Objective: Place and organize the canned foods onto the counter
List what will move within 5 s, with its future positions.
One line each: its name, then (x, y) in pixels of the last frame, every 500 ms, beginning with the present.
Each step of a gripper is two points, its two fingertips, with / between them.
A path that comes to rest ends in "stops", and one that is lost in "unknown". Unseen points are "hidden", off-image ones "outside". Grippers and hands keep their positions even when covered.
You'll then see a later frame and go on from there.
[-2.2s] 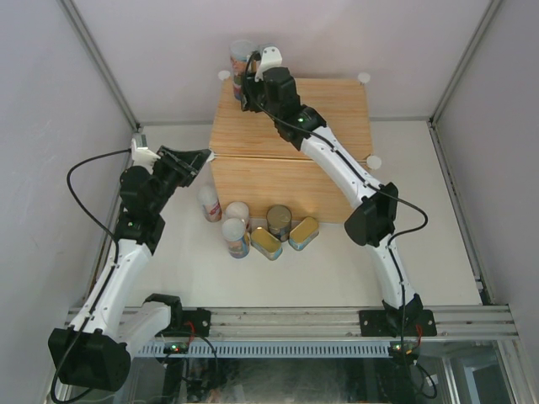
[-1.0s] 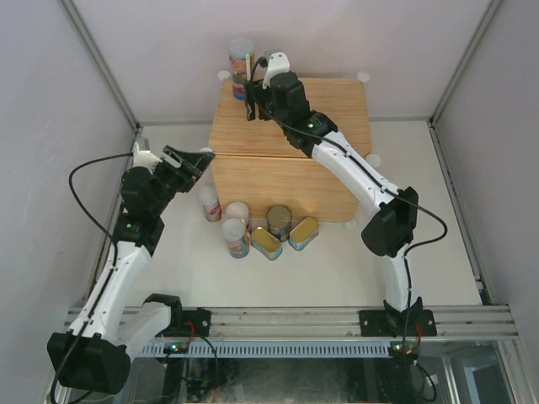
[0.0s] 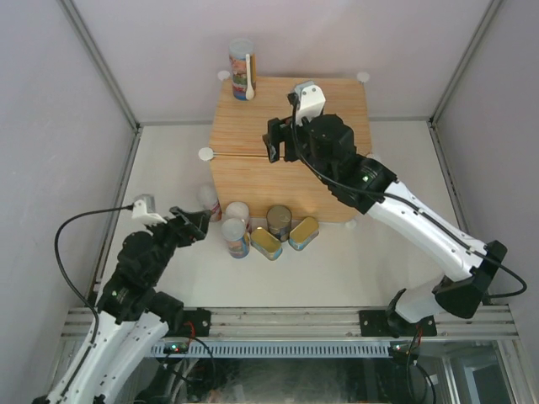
robot's left gripper: (190, 216)/(209, 211) (202, 229)/(228, 228) (214, 236)/(241, 239) (215, 235)/(242, 237) (218, 234)/(245, 236) (218, 234)/(245, 235) (221, 232)/(246, 233) (223, 232)/(243, 234) (221, 235)/(241, 237) (218, 238)/(239, 241) (218, 227)/(240, 232)
robot's right gripper: (264, 137)/(290, 127) (270, 168)/(295, 158) (271, 168)/(296, 158) (274, 168)/(299, 157) (276, 166)/(301, 156) (274, 168)/(298, 157) stops

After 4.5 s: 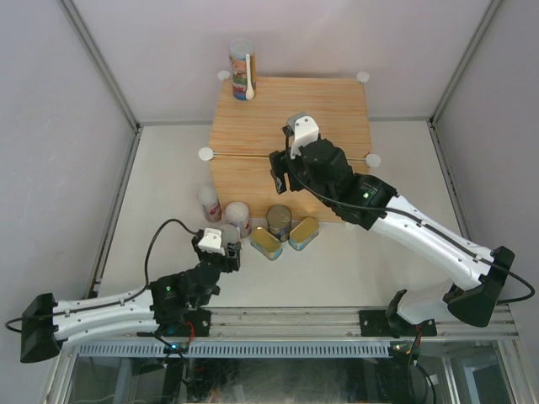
tall blue can with spoon: (230, 243) (230, 234) (222, 198) (208, 158) (211, 130) (222, 118) (232, 109) stops
robot's left gripper: (218, 238)/(239, 241) (218, 226)/(240, 231) (207, 191)/(233, 194) (190, 149)/(220, 150) (193, 117)/(222, 119) (213, 106)/(239, 108) (217, 98)/(242, 99) (221, 94)/(245, 95) (224, 96)/(248, 97) (224, 95)/(248, 96) (218, 96)/(244, 97)
robot's right gripper: (272, 172)/(295, 160) (273, 170)/(297, 158) (276, 165)/(299, 153) (276, 159)/(300, 148) (283, 146)/(308, 136) (293, 118)/(318, 112) (296, 108)/(321, 104) stops

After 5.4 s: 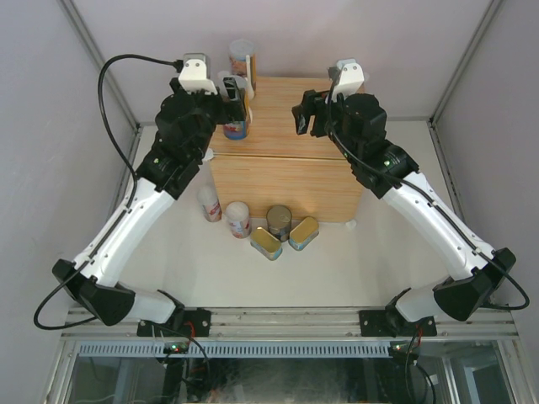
robot's left gripper: (209, 89)/(242, 89) (194, 84)/(230, 81) (160, 111)/(193, 103) (157, 169)/(183, 153) (169, 201)/(183, 174) (174, 200)/(175, 168) (183, 199)/(182, 168) (184, 209)/(189, 179) (189, 208)/(196, 181) (196, 206)/(206, 180) (199, 211)/(209, 187)
robot's right gripper: (294, 108)/(318, 104) (293, 108)/(318, 103) (290, 108)/(315, 103) (282, 116)/(308, 109) (283, 120)/(308, 113) (284, 124)/(309, 117) (286, 125)/(311, 119) (287, 125)/(312, 118) stops

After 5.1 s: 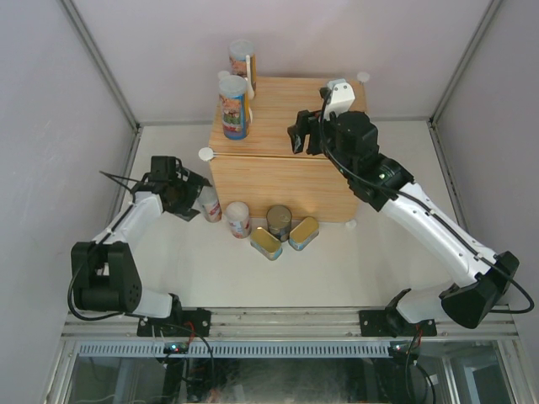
white and red can: (210, 204) (210, 208) (210, 218) (213, 228) (218, 235) (224, 238) stops
robot's left gripper: (199, 211)/(210, 187) (200, 213)/(210, 191) (198, 223)/(209, 202) (201, 231)/(212, 212) (207, 239)/(217, 221) (212, 243)/(223, 226) (213, 246)/(227, 226) (206, 246)/(222, 223) (179, 241)/(195, 218) (169, 242)/(188, 221) (166, 242)/(185, 221)
robot's right gripper: (291, 128)/(314, 123) (293, 128)/(316, 123) (294, 128)/(317, 123) (286, 134)/(309, 127) (264, 171)/(286, 160) (253, 209)/(273, 194) (252, 235)/(270, 217) (240, 253)/(256, 232) (229, 256)/(245, 238) (222, 257)/(238, 240) (217, 251)/(234, 234)

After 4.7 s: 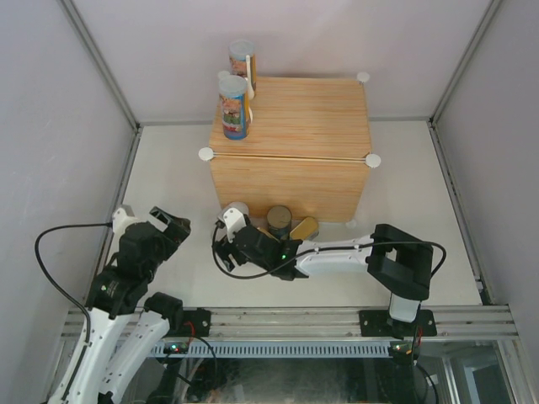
white and red can: (225, 242) (225, 242) (225, 243) (225, 244) (225, 248) (223, 232) (241, 184) (274, 129) (276, 101) (280, 93) (283, 94)
robot's left gripper: (167, 242)/(187, 221) (166, 242)/(186, 221) (166, 242)/(186, 222) (164, 242)/(185, 222) (160, 241)/(180, 221) (157, 240)/(177, 220) (161, 235)/(181, 214) (169, 230)/(189, 210) (176, 218)/(197, 203) (185, 210)/(208, 200) (199, 206)/(223, 200)
robot's right gripper: (218, 255)/(235, 237) (215, 249)/(233, 233) (210, 243)/(227, 227) (209, 243)/(224, 228) (212, 255)/(226, 238) (208, 244)/(222, 224) (223, 184)/(244, 164) (267, 123)/(291, 109) (261, 89)/(284, 78) (270, 85)/(291, 77) (274, 85)/(296, 77)

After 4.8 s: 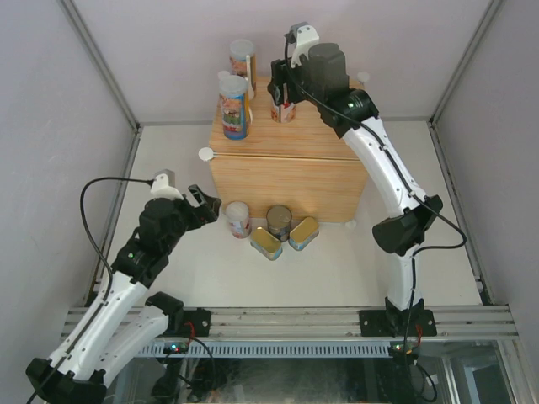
white and red can: (283, 95) (285, 92) (283, 93) (283, 93) (283, 93) (283, 93) (283, 93) (283, 92) (282, 88) (281, 85) (280, 82)
robot's right gripper: (272, 86)/(294, 78) (274, 82)/(294, 75) (271, 82)/(293, 74) (266, 78)/(296, 68) (276, 81)/(309, 71) (294, 79)/(310, 75) (289, 102)/(293, 101) (282, 113)/(286, 112) (284, 103)/(289, 102) (284, 97)/(289, 96) (281, 100)/(286, 99)

